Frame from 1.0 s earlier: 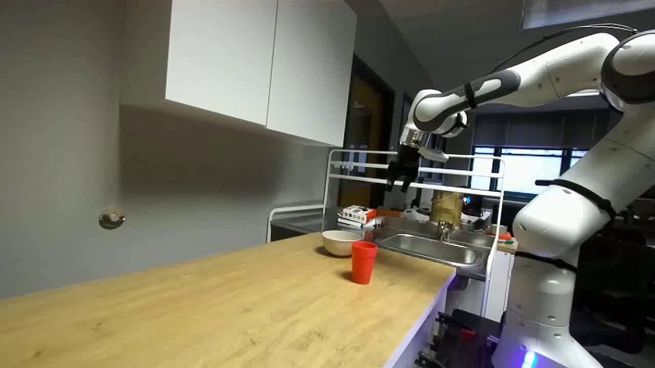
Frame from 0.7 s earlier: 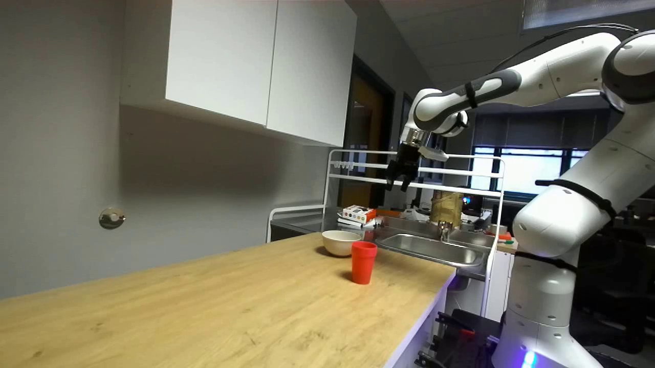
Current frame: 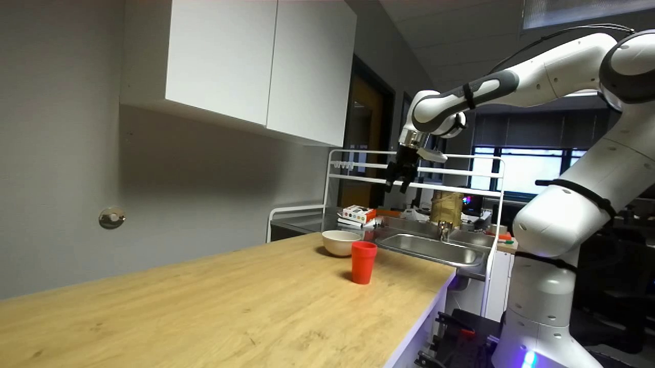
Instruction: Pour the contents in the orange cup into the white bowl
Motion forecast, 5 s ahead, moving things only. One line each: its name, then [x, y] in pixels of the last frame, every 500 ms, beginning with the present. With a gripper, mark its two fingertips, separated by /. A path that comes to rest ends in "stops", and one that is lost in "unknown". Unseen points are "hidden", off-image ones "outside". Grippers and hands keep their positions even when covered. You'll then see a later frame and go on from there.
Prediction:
orange plastic cup: [363, 263] [363, 263] [363, 263] [363, 263] [363, 263] [363, 262] [357, 256] [340, 221] [331, 200] [327, 205] [326, 206]
gripper: [402, 192]/[388, 192] [390, 203]/[377, 205] [374, 219]/[363, 227] [363, 234]/[356, 247] [363, 249]/[357, 264] [361, 259]/[357, 266] [355, 254]/[355, 255] [341, 221]/[341, 221] [332, 198]/[332, 199] [326, 202]/[326, 202] [330, 203]/[330, 203]

